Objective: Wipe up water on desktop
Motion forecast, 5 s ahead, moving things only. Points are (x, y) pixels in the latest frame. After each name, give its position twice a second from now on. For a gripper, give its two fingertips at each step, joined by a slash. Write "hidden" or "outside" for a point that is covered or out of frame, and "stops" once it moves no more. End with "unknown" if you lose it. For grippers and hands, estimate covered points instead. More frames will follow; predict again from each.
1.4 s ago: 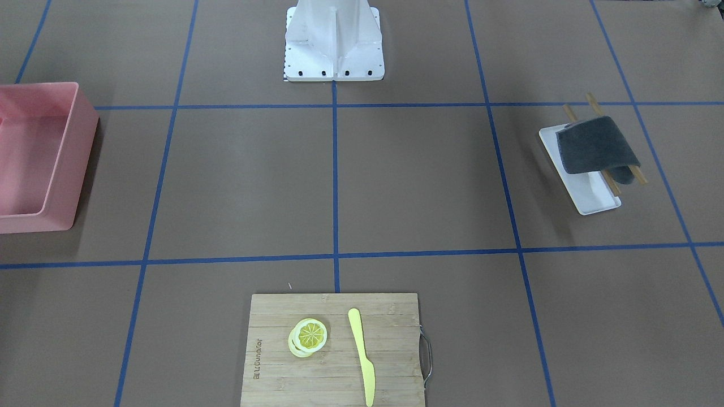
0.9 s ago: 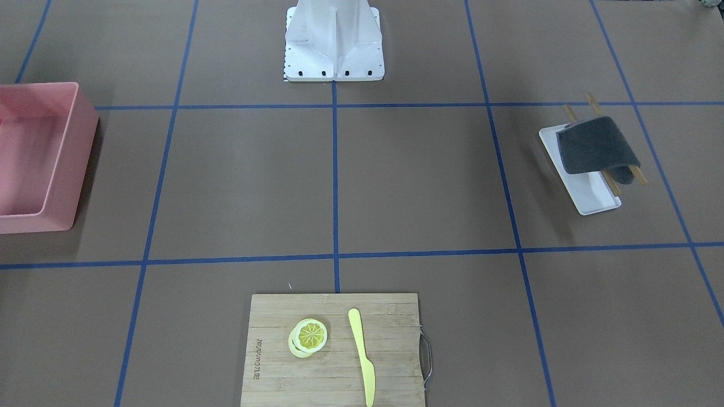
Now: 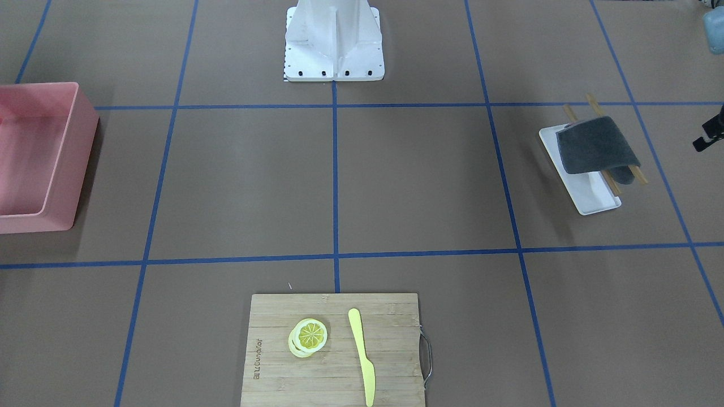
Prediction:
dark grey cloth: (597, 148) (597, 148) (597, 148) (597, 148) (594, 147) (532, 156) (470, 165) (417, 168) (378, 165) (338, 161) (318, 151)
robot's left gripper: outside/(698, 148) (659, 152)/(627, 156) (634, 144)/(606, 148) (627, 138)/(608, 140) (615, 137)/(613, 137) (596, 123)/(594, 123) (529, 140)/(528, 140) (411, 156)/(410, 156) (352, 161)/(351, 162) (326, 151)/(325, 152) (317, 135)/(316, 136)
robot's right gripper: outside outside outside outside outside outside (39, 188)/outside (161, 171)/(114, 198) (281, 122)/(242, 152) (323, 101)/(289, 130) (326, 102)/(292, 130)

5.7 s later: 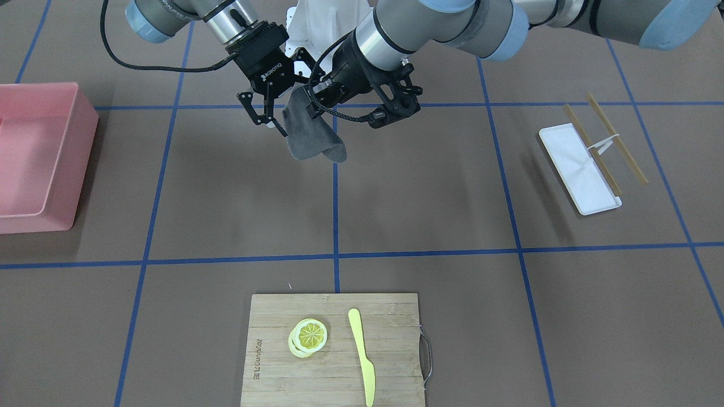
dark grey cloth: (311, 129) (313, 126) (317, 125) (312, 131) (289, 142) (252, 143) (215, 144) (209, 144) (244, 143) (272, 142) (251, 143)
robot's left gripper: (311, 114)/(310, 114) (310, 112)/(309, 112) (314, 114)/(313, 114) (329, 120)/(318, 123) (432, 149)/(404, 165) (558, 181)/(537, 197) (672, 187)/(646, 194) outside/(704, 185) outside/(711, 182) outside/(714, 182) outside/(716, 181)
robot's right gripper: (322, 106)/(287, 134) (322, 108)/(296, 129) (313, 116)/(311, 118) (313, 116)/(312, 118) (284, 135)/(282, 136) (183, 146)/(181, 146) (149, 136)/(147, 136) (244, 118)/(242, 118) (334, 117)/(332, 117) (262, 122)/(260, 122) (187, 124)/(185, 124)

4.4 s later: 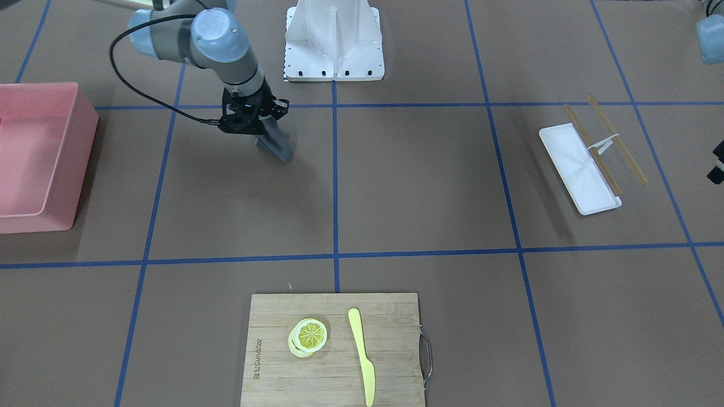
dark grey cloth: (275, 141) (254, 143) (234, 144) (229, 145) (319, 139) (261, 144) (205, 149) (156, 150) (105, 147) (54, 142) (2, 138)
robot's left gripper: outside/(713, 182) outside/(716, 181) outside/(718, 181) outside/(720, 180) outside/(723, 180) outside outside outside outside outside outside
robot's right gripper: (274, 122)/(272, 122) (197, 124)/(195, 124) (167, 125)/(165, 125) (247, 121)/(245, 121) (337, 118)/(335, 118) (298, 128)/(297, 128) (200, 130)/(199, 130) (158, 132)/(156, 132) (83, 137)/(80, 137) outside outside

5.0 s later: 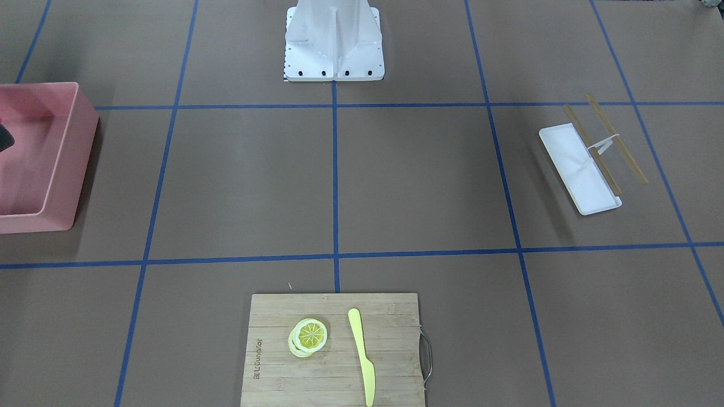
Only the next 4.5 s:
dark grey cloth: (2, 138) (10, 146) (17, 154) stops

